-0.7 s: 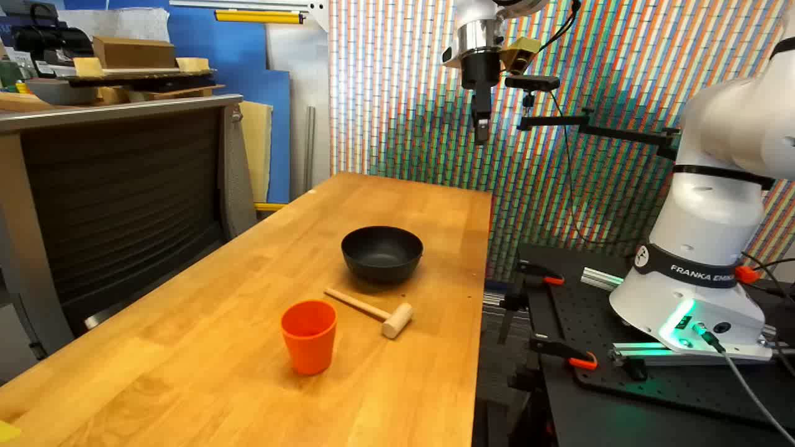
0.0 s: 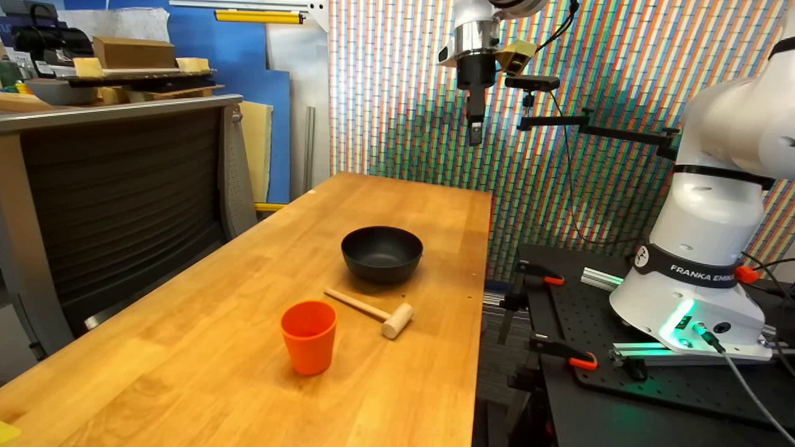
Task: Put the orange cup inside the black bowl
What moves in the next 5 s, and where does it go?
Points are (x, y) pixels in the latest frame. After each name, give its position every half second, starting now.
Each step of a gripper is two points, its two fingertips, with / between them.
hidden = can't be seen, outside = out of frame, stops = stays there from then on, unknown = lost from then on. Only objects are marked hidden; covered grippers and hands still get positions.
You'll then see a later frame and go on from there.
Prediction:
orange cup: (309, 337) (309, 337) (309, 337) (309, 337) (309, 337) (313, 324) (318, 280) (319, 177) (389, 171) (396, 223) (390, 241)
gripper: (475, 146)/(477, 145) (434, 192)/(441, 201) (375, 236)/(386, 259) (324, 268)/(336, 302) (298, 296)/(311, 333) (309, 314)/(314, 328) (312, 289)/(313, 292) (320, 176)/(319, 179) (402, 172)/(401, 174) (408, 226)/(406, 227) (394, 248)/(390, 253)

